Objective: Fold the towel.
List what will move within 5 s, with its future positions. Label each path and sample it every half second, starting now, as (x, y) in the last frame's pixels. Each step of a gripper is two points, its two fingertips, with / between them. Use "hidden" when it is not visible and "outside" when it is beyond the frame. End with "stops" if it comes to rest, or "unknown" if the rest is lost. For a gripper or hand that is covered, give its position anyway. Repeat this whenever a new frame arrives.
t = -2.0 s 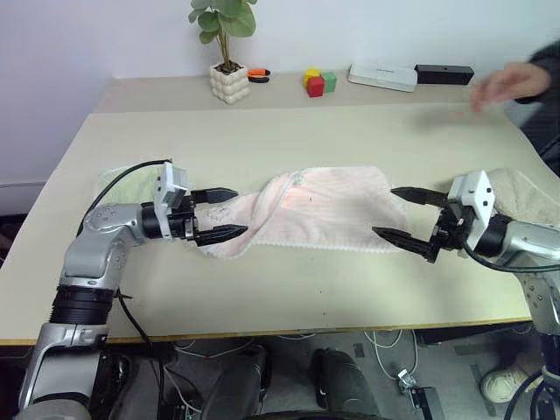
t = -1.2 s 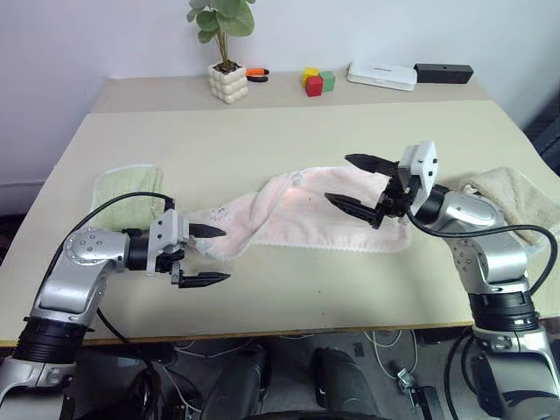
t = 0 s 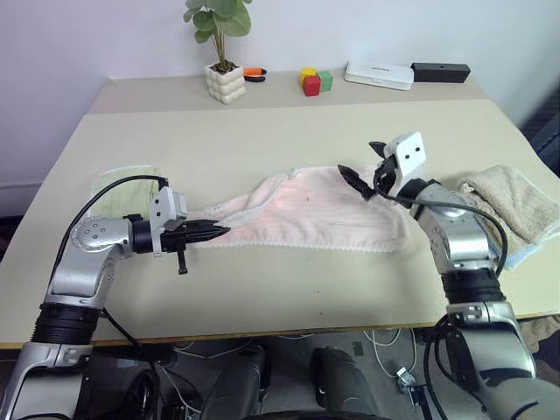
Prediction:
pink towel: (305, 213) (303, 211) (303, 210) (289, 176) (281, 144) (286, 168) (291, 191) (289, 208) (285, 229) (288, 253) (288, 234)
left gripper: (227, 228)/(231, 229) (232, 231)/(235, 233) (232, 231)/(235, 233) (190, 140)/(193, 142) (170, 97)/(173, 99) (178, 142)/(182, 145) (186, 188)/(191, 191) (182, 211)/(186, 214) (171, 235)/(175, 238) (165, 271)/(169, 275) (175, 207)/(178, 208)
right gripper: (368, 144)/(338, 165) (370, 150)/(349, 163) (370, 163)/(363, 166) (384, 118)/(381, 120) (390, 98)/(384, 106) (382, 145)/(373, 161) (374, 191)/(361, 216) (378, 216)/(370, 236) (395, 249)/(393, 254) (409, 280)/(407, 285) (396, 206)/(395, 211)

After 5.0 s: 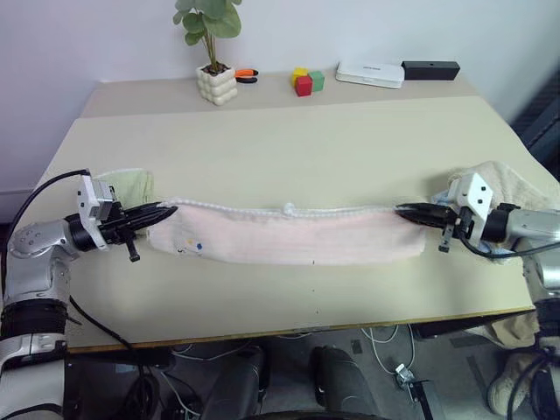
pink towel: (288, 234) (288, 232) (288, 232) (288, 233) (288, 233) (289, 235) (289, 236) (291, 236) (294, 237) (292, 231) (318, 229)
left gripper: (175, 207)/(178, 208) (185, 212)/(189, 213) (182, 207)/(200, 218) (205, 207)/(217, 214) (228, 207)/(235, 210) (223, 204)/(229, 204) (212, 195)/(226, 204) (222, 177)/(234, 206) (242, 190)/(243, 227) (239, 192)/(245, 229) (233, 187)/(240, 224)
right gripper: (396, 206)/(395, 211) (384, 203)/(382, 207) (389, 192)/(376, 218) (377, 196)/(367, 213) (364, 200)/(358, 208) (373, 201)/(365, 203) (394, 214)/(378, 212) (409, 251)/(404, 237) (395, 267)/(388, 252) (401, 241)/(398, 232) (426, 225)/(424, 218)

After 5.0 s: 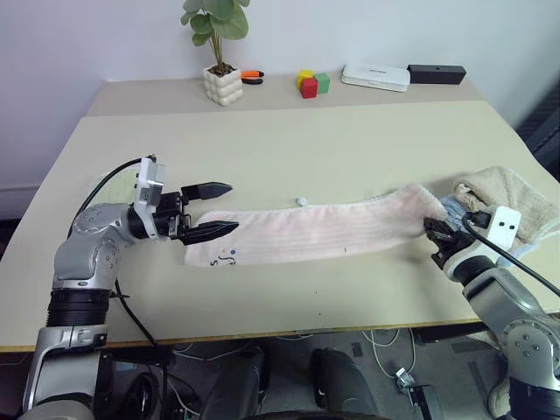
pink towel: (318, 229) (287, 229) (282, 233) (279, 233) (281, 233) (278, 234) (281, 235) (283, 236) (285, 236) (286, 235) (303, 224)
left gripper: (233, 187)/(240, 224) (226, 184)/(234, 220) (220, 188)/(229, 225) (221, 186)/(230, 223) (224, 190)/(233, 226) (219, 210)/(230, 237) (193, 238)/(203, 231) (183, 272)/(189, 249) (193, 270)/(199, 255) (200, 258)/(205, 249) (276, 203)/(279, 200)
right gripper: (426, 225)/(424, 218) (334, 220)/(331, 224) (304, 247)/(298, 254) (323, 205)/(305, 242) (308, 200)/(303, 206) (307, 214)/(304, 216) (321, 186)/(301, 218) (344, 194)/(332, 234) (346, 190)/(331, 230) (362, 186)/(344, 223) (405, 200)/(385, 240)

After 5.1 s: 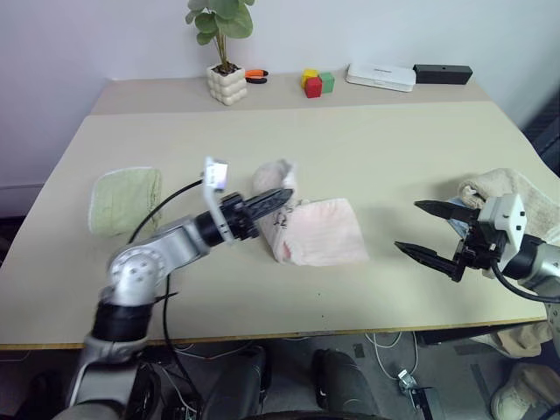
pink towel: (306, 221) (323, 225) (325, 232) (326, 232) (329, 232) (331, 233) (329, 232) (321, 230) (324, 231) (331, 231) (339, 232)
left gripper: (291, 192)/(294, 190) (353, 221)/(356, 219) (363, 236)/(368, 243) (350, 213)/(357, 231) (331, 211)/(336, 222) (312, 208)/(316, 213) (294, 205)/(303, 207) (271, 202)/(294, 205) (287, 247)/(297, 241) (296, 244)/(309, 236) (318, 243)/(325, 239)
right gripper: (414, 203)/(394, 243) (425, 196)/(399, 236) (428, 185)/(397, 224) (413, 177)/(386, 210) (383, 188)/(366, 208) (354, 199)/(346, 206) (351, 193)/(337, 199) (372, 167)/(337, 184) (391, 191)/(367, 227) (395, 185)/(368, 220) (396, 178)/(368, 213)

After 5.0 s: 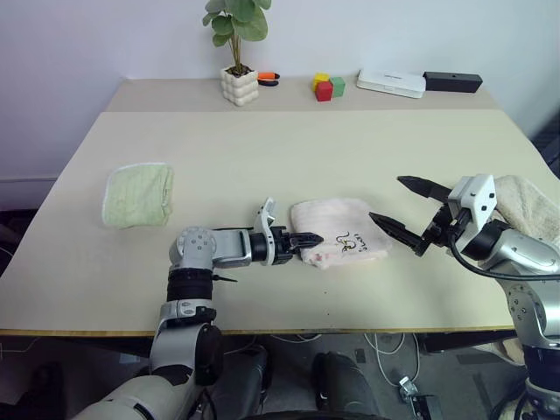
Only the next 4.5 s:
pink towel: (339, 232) (318, 199) (196, 149) (101, 136) (101, 151) (113, 165) (112, 180) (113, 188) (109, 190) (105, 191)
left gripper: (318, 243)/(325, 239) (304, 207)/(309, 202) (201, 154)/(203, 147) (113, 138)/(115, 130) (111, 151)/(113, 142) (120, 173)/(128, 163) (116, 207)/(134, 193) (131, 218)/(156, 211) (185, 165)/(214, 190) (208, 174)/(232, 198)
right gripper: (396, 178)/(368, 213) (404, 187)/(378, 224) (383, 175)/(361, 213) (363, 167)/(347, 207) (357, 167)/(342, 207) (359, 169)/(343, 208) (359, 168)/(342, 208) (358, 169)/(343, 209) (359, 170)/(347, 210) (381, 170)/(365, 208)

